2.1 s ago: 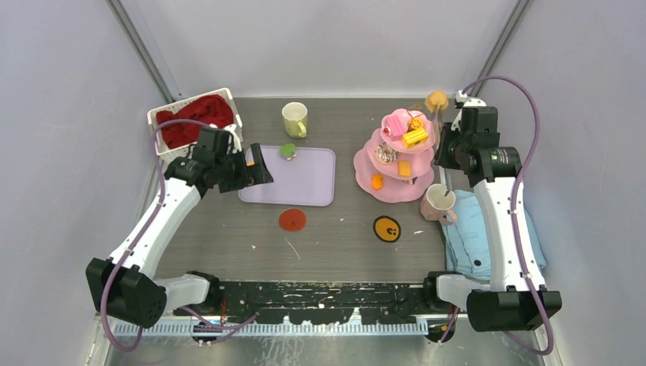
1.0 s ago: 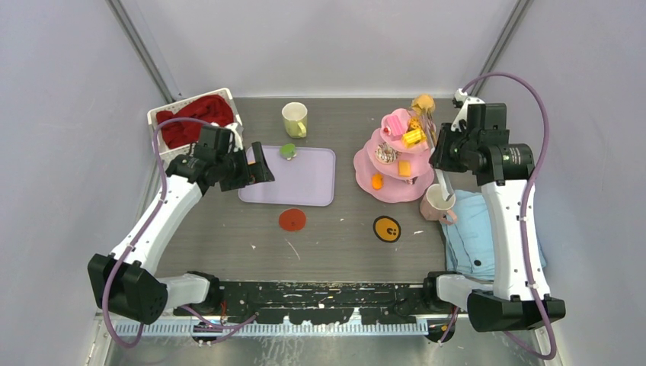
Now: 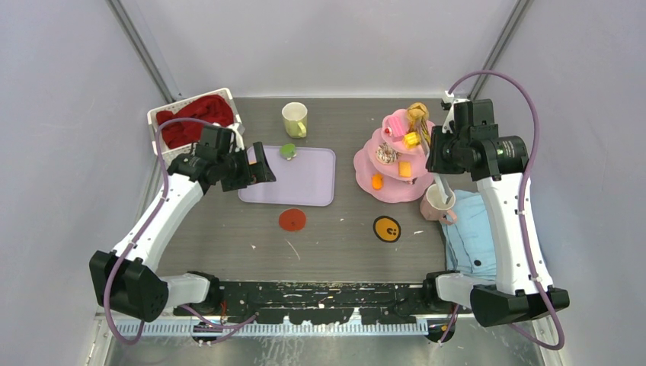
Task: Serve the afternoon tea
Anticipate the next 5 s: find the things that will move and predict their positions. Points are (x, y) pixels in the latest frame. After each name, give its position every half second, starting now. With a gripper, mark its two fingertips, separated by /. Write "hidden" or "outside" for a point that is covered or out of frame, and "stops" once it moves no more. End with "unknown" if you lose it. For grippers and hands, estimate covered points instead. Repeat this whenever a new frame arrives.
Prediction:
metal tongs: (433, 159) (442, 158) (452, 157) (473, 147) (416, 149) (398, 175) (370, 185) (301, 228) (266, 244) (259, 247) (258, 248)
robot's left gripper: (248, 185)/(275, 178) (249, 184)/(275, 178) (250, 182)/(276, 175) (250, 182)/(276, 175) (246, 182)/(273, 175) (231, 186)/(260, 176) (222, 191)/(249, 175) (191, 182)/(214, 159) (194, 184)/(218, 163) (210, 176)/(240, 163) (239, 156)/(270, 150)
robot's right gripper: (429, 166)/(438, 166) (428, 165)/(442, 165) (443, 159)/(460, 161) (467, 152)/(476, 152) (419, 158)/(426, 155) (399, 183)/(405, 180) (372, 192)/(376, 189) (302, 242)/(306, 236) (270, 251)/(273, 245) (255, 253)/(268, 233) (318, 185)/(346, 175)

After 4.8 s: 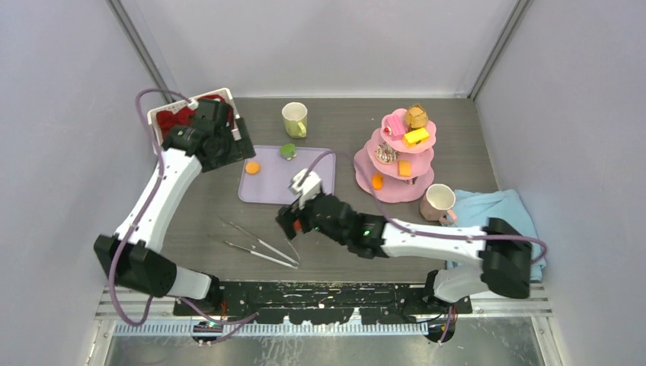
light green mug: (295, 119) (295, 119) hidden hidden hidden (307, 126) (300, 165) (294, 206) (294, 206) (291, 207) (289, 208)
robot's left gripper: (220, 165)/(251, 155) (270, 146)/(300, 143) (293, 133)/(318, 128) (295, 133)/(308, 130) (301, 131)/(305, 130) (303, 136)/(307, 136) (279, 183)/(284, 184) (282, 216)/(286, 218) (283, 216)/(287, 218) (281, 221)/(285, 223) (274, 219)/(289, 224)
robot's right gripper: (278, 216)/(300, 196) (363, 184)/(396, 181) (387, 189)/(420, 190) (382, 191)/(417, 191) (377, 193)/(411, 191) (382, 192)/(416, 191) (385, 198)/(420, 199) (387, 199)/(421, 201) (390, 207)/(424, 210) (417, 201)/(449, 216) (425, 199)/(454, 218)

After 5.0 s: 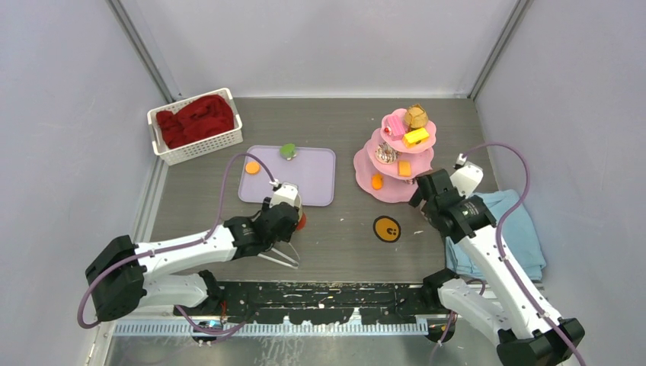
pink mug: hidden hidden (438, 203) (438, 203) (438, 203) (438, 203) (438, 203) (435, 203) (436, 203) (435, 196) (415, 204)
robot's left gripper: (275, 219)/(289, 224) (269, 213)/(293, 221) (263, 198)/(290, 208) (244, 190)/(277, 198) (247, 192)/(279, 201) stops
robot's right gripper: (423, 200)/(453, 217) (446, 199)/(469, 224) (454, 204)/(467, 234) (457, 200)/(475, 228) (456, 195)/(469, 224) (468, 195)/(459, 226) (463, 201)/(447, 226) (450, 211)/(445, 218) (452, 209)/(449, 214) (453, 197)/(452, 202) (431, 200)/(431, 206)

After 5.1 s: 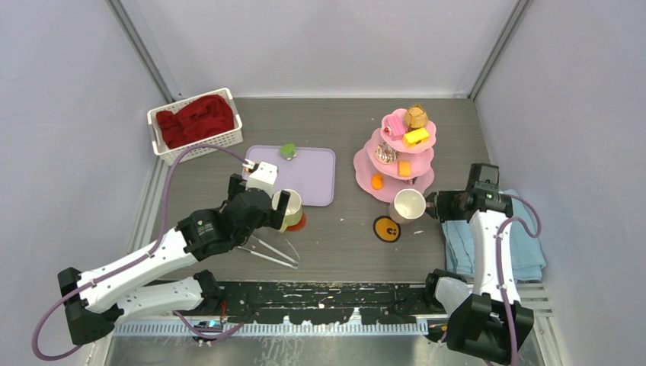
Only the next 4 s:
pink mug: (409, 206) (398, 214) (394, 220) stops
robot's left gripper: (249, 194)/(281, 205) (248, 195)/(280, 206) (248, 196)/(280, 206) (249, 196)/(281, 207) (249, 196)/(281, 207) (245, 195)/(277, 206) (241, 183)/(276, 192) (243, 162)/(280, 170) (260, 162)/(293, 169)
robot's right gripper: (423, 202)/(423, 208) (414, 212)/(414, 218) (409, 220)/(409, 225) (408, 218)/(408, 223) (408, 208)/(408, 222) (423, 172)/(428, 190) (455, 94)/(480, 109) (461, 88)/(496, 105) (472, 119)/(506, 138)

